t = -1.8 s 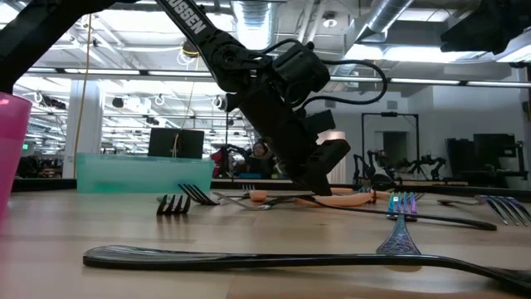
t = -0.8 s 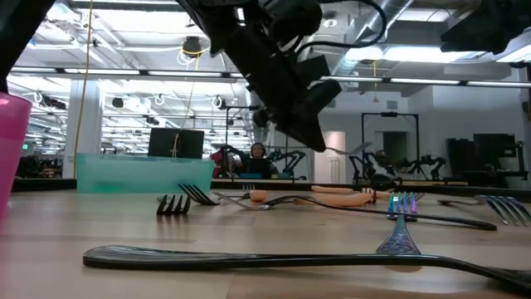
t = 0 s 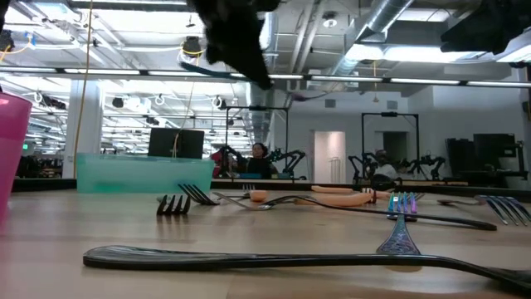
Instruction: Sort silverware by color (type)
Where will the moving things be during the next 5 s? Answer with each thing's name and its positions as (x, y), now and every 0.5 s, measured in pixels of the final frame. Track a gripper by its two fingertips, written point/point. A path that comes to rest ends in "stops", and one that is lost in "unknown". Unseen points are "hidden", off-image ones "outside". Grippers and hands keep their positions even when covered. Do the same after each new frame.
blue-handled fork: (256, 84) (151, 88) (129, 105) (140, 115) (150, 110) (155, 111) (160, 114) (163, 117) (163, 119) (160, 124) (154, 133)
robot's left gripper: (268, 90)/(268, 90) (166, 91)/(166, 91) (142, 113)/(142, 113) (149, 122)/(149, 122) (160, 113)/(160, 113) (163, 115)/(163, 115) (164, 123)/(164, 123) (170, 121)/(170, 121) (172, 119)/(172, 119) (167, 129)/(167, 129) (165, 139)/(165, 139)

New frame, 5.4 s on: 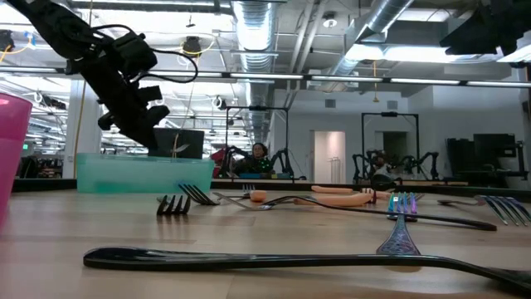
blue-handled fork: (148, 145) (145, 152) (143, 161) (141, 170) (142, 176) (143, 181) stops
robot's left gripper: (153, 150)/(153, 150) (152, 152)/(152, 152) (147, 169)/(147, 169) (144, 176)/(144, 176) (147, 184)/(147, 184) (142, 186)/(142, 186) (141, 186)/(141, 186) (141, 186)/(144, 186) (147, 168)/(152, 168) (159, 135)/(164, 133) (195, 98)/(198, 92)

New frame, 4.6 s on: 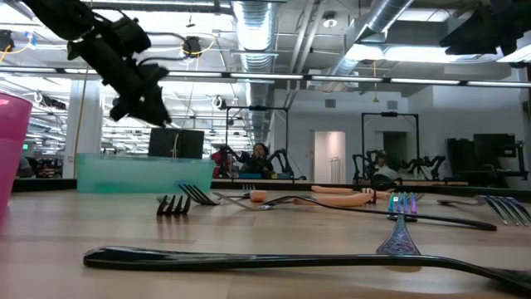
robot's left gripper: (165, 127)/(170, 124) (201, 91)/(204, 84) (208, 83)/(212, 77) (207, 84)/(211, 78) (208, 83)/(211, 78) (222, 89)/(220, 84) (208, 108)/(197, 105) (177, 166)/(160, 166) (179, 184)/(161, 185) (171, 197)/(150, 198) (172, 208)/(156, 210)

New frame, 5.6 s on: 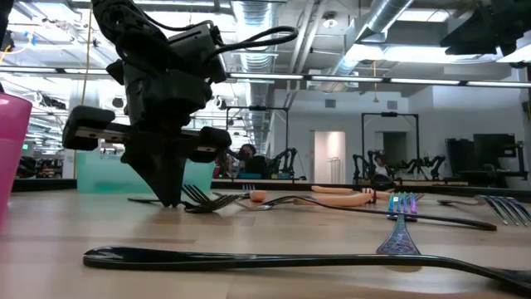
black metal fork: (186, 203) (206, 193) (226, 153) (268, 73) (300, 21) hidden hidden hidden hidden hidden hidden
peach-handled fork: (302, 201) (316, 200) (329, 200) (334, 200) stops
dark-tined fork: (214, 197) (231, 195) (242, 195) (246, 196) stops
robot's left gripper: (172, 209)/(171, 209) (190, 199)/(190, 199) (205, 163)/(205, 163) (277, 77)/(277, 77) outside outside outside outside outside outside outside

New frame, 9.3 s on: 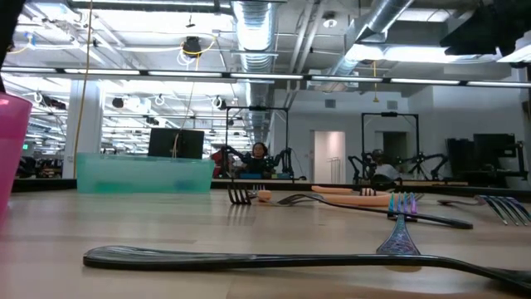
peach-handled fork: (334, 200) (334, 200) (334, 200) (334, 200) (334, 200) (334, 200) (334, 200) (335, 200) (337, 200) (338, 199) (358, 130)
long glossy black fork: (375, 211) (375, 211) (375, 211) (375, 211) (375, 211) (375, 211) (375, 211) (374, 211) (373, 210) (372, 209) (368, 183)
robot's left gripper: outside outside (227, 74)/(227, 74) (289, 120)/(293, 119) (341, 159)/(347, 162) (353, 169)/(358, 175) (352, 169)/(357, 176) (352, 204)/(358, 215) (347, 217)/(351, 222) (355, 209)/(357, 211) (376, 136)/(378, 136)

